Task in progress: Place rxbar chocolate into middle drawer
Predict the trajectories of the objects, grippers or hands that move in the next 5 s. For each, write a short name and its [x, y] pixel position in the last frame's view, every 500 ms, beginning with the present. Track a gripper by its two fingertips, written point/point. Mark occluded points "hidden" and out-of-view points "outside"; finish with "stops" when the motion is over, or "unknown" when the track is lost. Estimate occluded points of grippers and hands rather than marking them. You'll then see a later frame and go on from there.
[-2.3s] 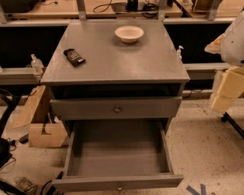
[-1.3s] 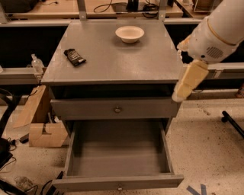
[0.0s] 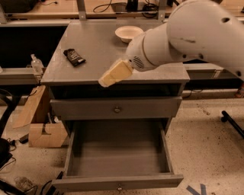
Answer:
robot gripper with yellow fingers: [101, 83]/[124, 51] [95, 78]/[120, 49] [90, 73]/[115, 46] [75, 68]/[100, 43] [60, 62]/[85, 41] [49, 58]/[73, 40] [48, 61]/[72, 43] [56, 66]/[77, 49] [59, 68]/[80, 51] [60, 67]/[78, 53] [63, 63]/[74, 55]

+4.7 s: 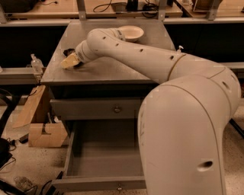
black rxbar chocolate bar: [74, 58] [71, 59] [72, 55] [74, 49] [76, 43] [89, 51] [105, 69] [115, 85] [118, 91] [123, 100] [129, 117]
robot gripper with yellow fingers: [61, 66]/[77, 54] [63, 62]/[72, 56] [66, 58]/[73, 53] [69, 52]/[75, 47] [71, 47]/[77, 41] [84, 56]/[92, 48] [101, 76]/[110, 64] [111, 92]/[119, 79] [115, 99]/[122, 86] [119, 108]/[126, 95] [128, 126]/[132, 111]

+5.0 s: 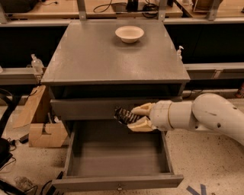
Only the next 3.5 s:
black rxbar chocolate bar: [129, 117] [131, 123] [129, 127] [125, 134] [122, 140] [121, 145] [119, 150] [119, 149]
robot gripper with yellow fingers: [128, 126]/[132, 111] [130, 132]/[133, 117] [128, 135]/[130, 120] [123, 141]/[125, 128] [121, 146]/[123, 134] [120, 151]/[122, 139] [119, 156]/[120, 145] [118, 156]/[120, 144]

